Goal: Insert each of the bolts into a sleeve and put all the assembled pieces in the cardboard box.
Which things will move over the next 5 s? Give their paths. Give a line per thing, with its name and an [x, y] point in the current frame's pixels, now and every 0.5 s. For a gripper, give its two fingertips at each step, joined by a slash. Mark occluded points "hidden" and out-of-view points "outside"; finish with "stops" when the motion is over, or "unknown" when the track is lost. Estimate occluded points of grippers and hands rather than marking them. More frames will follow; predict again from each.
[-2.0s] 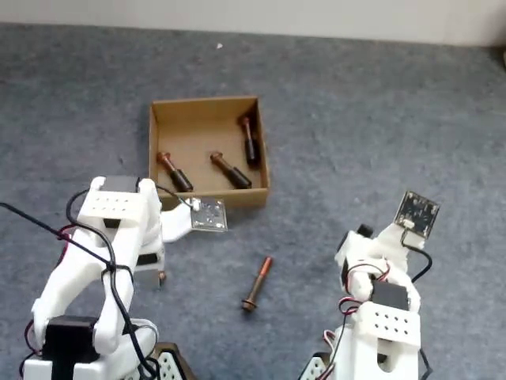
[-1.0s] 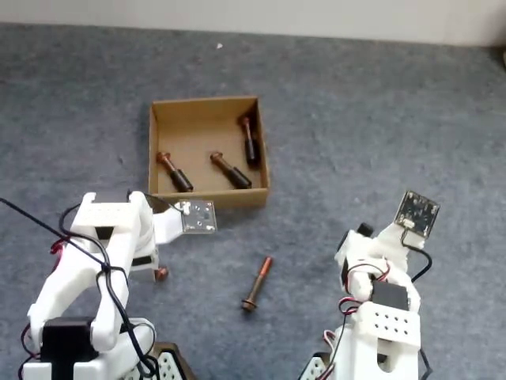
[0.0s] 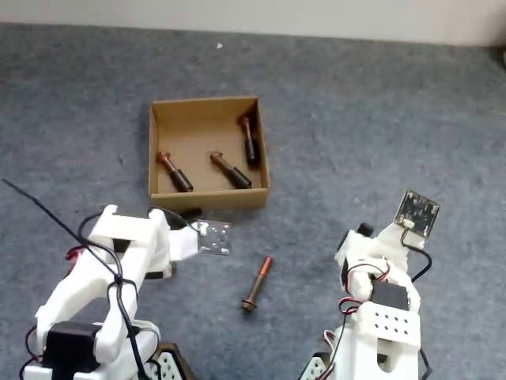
copper bolt: hidden hidden hidden hidden [159, 184] [160, 182] [191, 184] [209, 180] [209, 180] [215, 191] [218, 195]
black sleeve: [361, 236] [361, 236] [367, 225] [375, 209] [349, 192] [285, 206] [244, 213] [232, 214] stops
left gripper: [155, 263]/[156, 275] [155, 236]/[159, 246] [149, 213]/[157, 221] [140, 196]/[151, 201] [144, 178]/[159, 179] [140, 172]/[159, 166] [169, 175]/[191, 167] [185, 170]/[207, 161] [185, 170]/[207, 161] [194, 180]/[218, 174] [199, 184]/[223, 179]
right gripper: [349, 231]/[368, 240] [349, 231]/[368, 240] [354, 221]/[373, 229] [362, 205]/[381, 214] [336, 190]/[356, 196] [273, 211]/[294, 206] [232, 217]/[252, 206] [221, 217]/[240, 204] stops

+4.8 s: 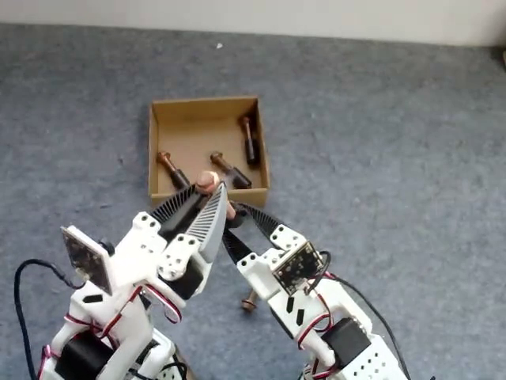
copper bolt: [219, 197] [218, 193] [227, 202] [243, 203] [259, 201] [264, 187] [266, 170] [268, 153] [261, 154] [252, 160] [243, 165]
black sleeve: [234, 215] [234, 215] [234, 215] [244, 207] [258, 197] [262, 182] [263, 166] [265, 149] [258, 150] [249, 155] [239, 160]
left gripper: [199, 186]/[224, 181] [198, 181]/[222, 177] [210, 190]/[232, 187] [179, 189]/[200, 186] [137, 184]/[156, 180] [125, 195]/[142, 192] [120, 209]/[136, 209] [116, 224]/[129, 226] stops
right gripper: [222, 218]/[241, 204] [222, 218]/[241, 204] [223, 218]/[241, 204] [234, 210]/[253, 198] [248, 200]/[267, 191] [251, 185]/[272, 178] [253, 169]/[274, 163] [254, 154]/[276, 149] [247, 155]/[268, 149] [239, 160]/[258, 152] [231, 166]/[248, 156]

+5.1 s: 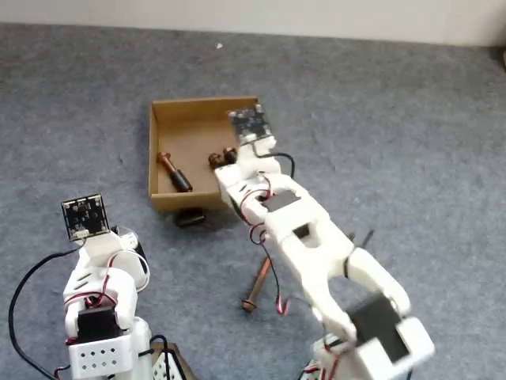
black sleeve: [190, 218] [190, 218] hidden hidden hidden hidden hidden hidden hidden [323, 224] [350, 232]
assembled bolt and sleeve: [175, 173] [175, 173] [174, 170] [173, 162] stops
right gripper: [229, 167]/[246, 157] [208, 206]/[226, 194] [186, 228]/[200, 206] [180, 225]/[196, 199] [189, 228]/[205, 203] [203, 234]/[215, 213] [207, 235]/[217, 218] [231, 221]/[243, 209] [272, 217]/[289, 210] [312, 225]/[333, 225] [339, 230]/[360, 238]

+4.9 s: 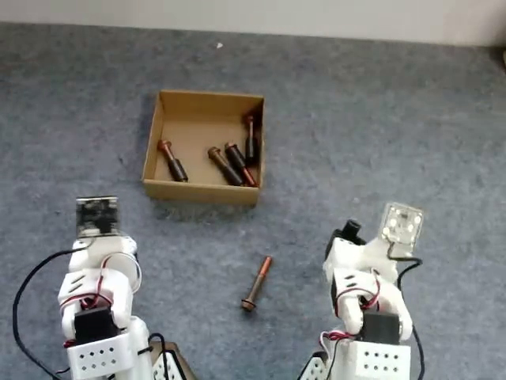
copper bolt: [258, 284] [258, 284] [258, 284] [258, 284] [258, 284] [250, 278] [223, 258] [189, 238] [165, 240] stops
black sleeve: [349, 233] [358, 231] [366, 229] stops
left gripper: [108, 230]/[122, 233] [135, 232]/[147, 237] [161, 234]/[173, 241] [205, 247]/[218, 255] [239, 261]/[252, 269] [249, 264]/[261, 271] [223, 245]/[235, 251] [184, 224]/[197, 225] [155, 227]/[168, 224] [144, 230]/[162, 219] [140, 228]/[179, 219]
right gripper: [337, 230]/[358, 238] [345, 228]/[366, 237] [354, 225]/[375, 236] stops

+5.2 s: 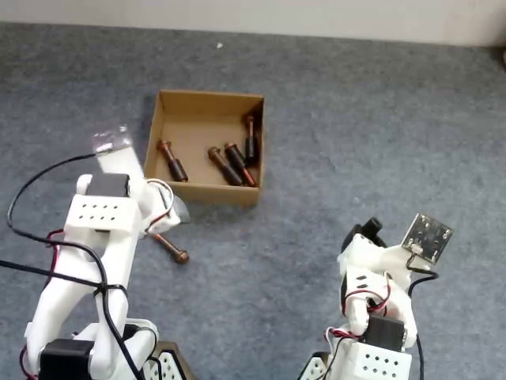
copper bolt: [163, 242] [163, 242] [163, 242] [163, 242] [163, 242] hidden hidden [168, 204] [184, 198] [203, 191] [228, 192]
black sleeve: [370, 230] [370, 230] [368, 230] [367, 230] [366, 230] [366, 230] [366, 230] [366, 230] [332, 228] [289, 226] [255, 223]
left gripper: [138, 227]/[188, 221] [143, 219]/[161, 253] [154, 227]/[166, 260] [164, 234]/[171, 267] [172, 241]/[174, 265] [167, 235]/[169, 247] [159, 217]/[168, 226] [156, 198]/[172, 198] [168, 187]/[188, 185] [185, 179]/[207, 176] [207, 179]/[231, 177]
right gripper: [357, 226]/[377, 237] [357, 226]/[377, 237] [355, 225]/[376, 236] [354, 225]/[375, 236] [353, 225]/[374, 236] [353, 225]/[374, 236] [353, 225]/[374, 236] [353, 225]/[374, 236] [320, 226]/[340, 230] [278, 227]/[298, 223] [244, 228]/[263, 216]

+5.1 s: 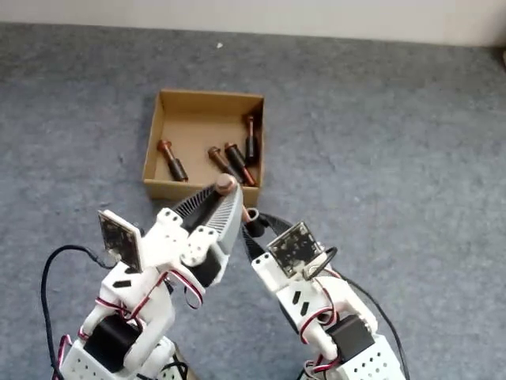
copper bolt: [236, 200] [235, 201] [220, 190] [217, 192] [217, 196] [224, 206] [233, 216] [249, 205] [273, 193] [275, 183] [274, 167]
black sleeve: [254, 222] [243, 222] [236, 223] [235, 220] [233, 220] [230, 219] [231, 214] [248, 204] [273, 191] [276, 181] [275, 165]
left gripper: [216, 186]/[240, 184] [215, 184]/[239, 184] [199, 175]/[223, 173] [197, 178]/[220, 175] [197, 181]/[220, 178] [204, 187]/[240, 194] [186, 195]/[243, 206] [144, 212]/[203, 206] [137, 234]/[189, 226] [136, 236]/[171, 233] [136, 236]/[152, 240]
right gripper: [243, 227]/[262, 215] [232, 227]/[251, 211] [225, 226]/[244, 213] [224, 224]/[243, 210] [222, 225]/[241, 210] [220, 224]/[238, 209] [221, 219]/[239, 203] [236, 208]/[256, 196] [261, 193]/[283, 187] [263, 182]/[285, 179] [262, 167]/[284, 164]

